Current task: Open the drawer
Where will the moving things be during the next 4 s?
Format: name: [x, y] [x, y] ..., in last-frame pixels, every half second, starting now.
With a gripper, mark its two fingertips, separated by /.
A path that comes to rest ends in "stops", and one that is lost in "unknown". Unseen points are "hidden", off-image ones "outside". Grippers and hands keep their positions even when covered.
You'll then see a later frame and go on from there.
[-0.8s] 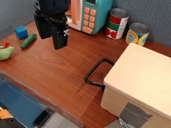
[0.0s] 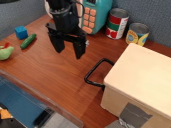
wooden drawer with red front: [135, 86] [135, 86] [135, 86] [135, 86] [128, 83] [116, 78] [109, 76] [97, 71] [93, 69]
black robot gripper: [59, 53]/[79, 59] [71, 63]/[90, 69] [81, 71]/[100, 76] [86, 77]/[96, 80] [80, 75]/[87, 77] [70, 71]/[75, 72] [63, 68]/[68, 70] [51, 63]/[56, 65] [46, 56]/[58, 60]

